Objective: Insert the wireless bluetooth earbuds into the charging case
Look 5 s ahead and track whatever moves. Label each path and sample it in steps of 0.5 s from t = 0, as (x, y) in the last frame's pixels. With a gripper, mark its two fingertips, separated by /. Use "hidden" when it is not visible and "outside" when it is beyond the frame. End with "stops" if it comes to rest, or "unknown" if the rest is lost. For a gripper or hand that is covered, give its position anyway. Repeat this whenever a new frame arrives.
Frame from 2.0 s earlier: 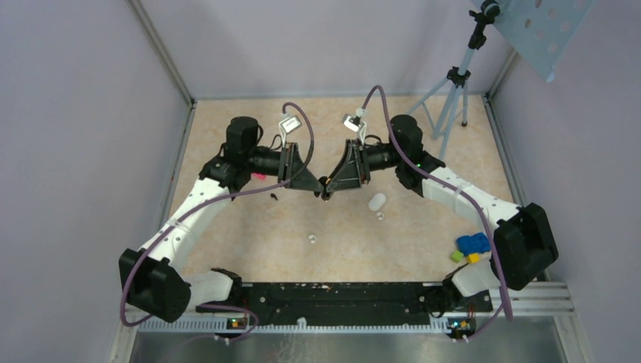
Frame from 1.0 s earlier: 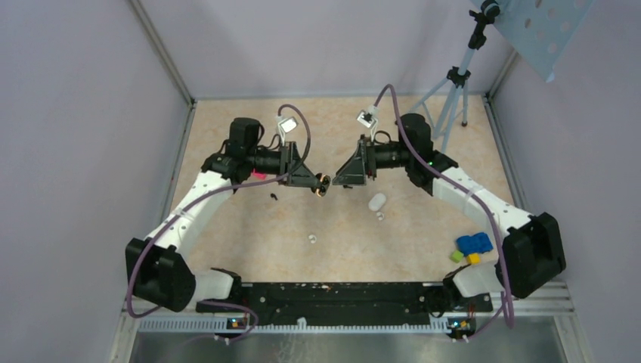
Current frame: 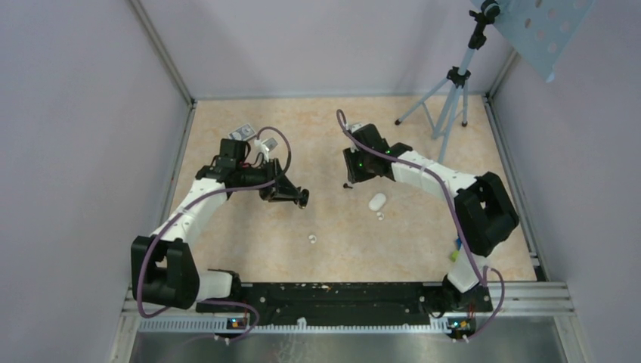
black earbud: (348, 187) (348, 187) (348, 187) (348, 187) hidden hidden hidden (334, 176) (316, 179) (311, 184) (309, 185)
robot's right gripper: (349, 179)/(355, 177) (342, 185)/(349, 183) (340, 183)/(345, 181) (342, 186)/(346, 185) (341, 188)/(345, 186) (343, 188)/(345, 187) (340, 173)/(340, 173) (336, 173)/(336, 172) (311, 176)/(312, 176) (308, 183)/(309, 183) (309, 186)/(310, 186)

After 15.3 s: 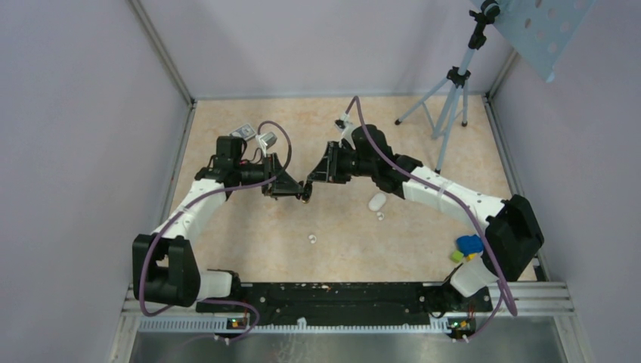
robot's right gripper: (308, 178)/(311, 178) (309, 180)/(312, 180) (311, 183)/(313, 183) (310, 186)/(314, 186) (312, 181)/(321, 177) (311, 190)/(318, 184) (307, 185)/(312, 181) stops

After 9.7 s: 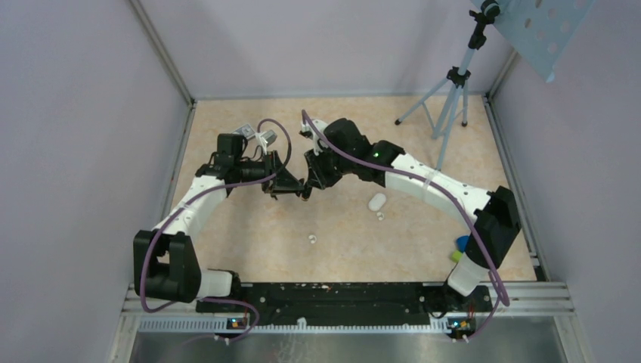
robot's right gripper: (308, 183)/(311, 181) (307, 185)/(311, 182) (306, 186)/(310, 182) (308, 189)/(315, 184) (308, 186)/(316, 180) (306, 187)/(314, 181) (304, 188)/(313, 182) (304, 189)/(311, 183) (303, 192)/(309, 187) (303, 196)/(309, 191) (344, 181)/(350, 179)

